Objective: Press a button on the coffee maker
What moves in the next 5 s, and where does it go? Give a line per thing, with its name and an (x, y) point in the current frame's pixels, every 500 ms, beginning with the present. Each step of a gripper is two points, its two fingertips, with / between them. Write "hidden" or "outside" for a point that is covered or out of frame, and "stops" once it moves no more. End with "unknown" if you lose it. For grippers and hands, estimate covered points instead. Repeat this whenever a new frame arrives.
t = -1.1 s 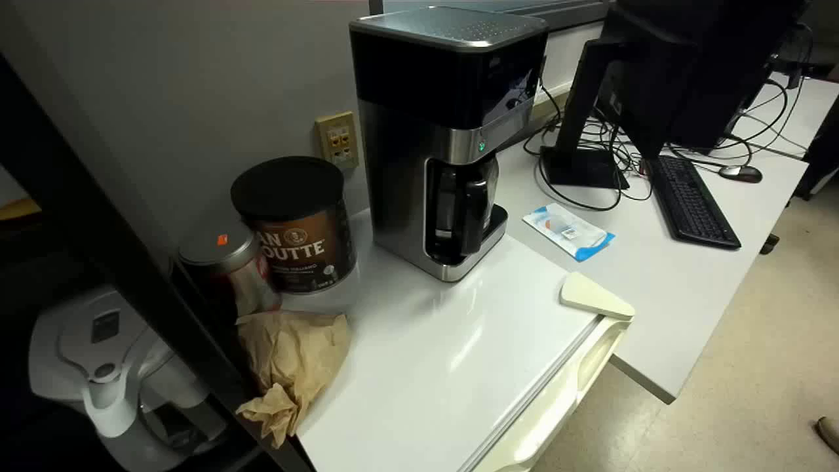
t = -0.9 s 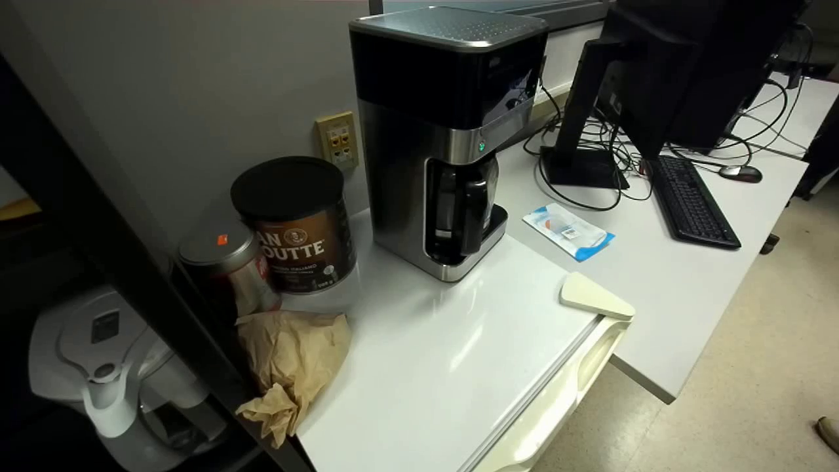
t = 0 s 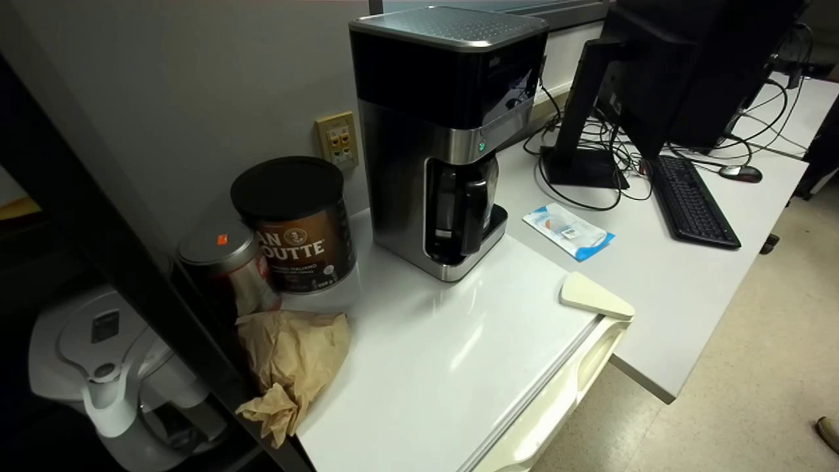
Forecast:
gripper: outside (747, 104)/(745, 121) (632, 117)/(631, 120) (570, 121)/(570, 121) (540, 117)/(539, 117) (532, 109)/(532, 109) (532, 112)/(532, 112) (530, 112)/(530, 112) (539, 124)/(539, 124) (580, 177)/(581, 177) (596, 200)/(597, 201)

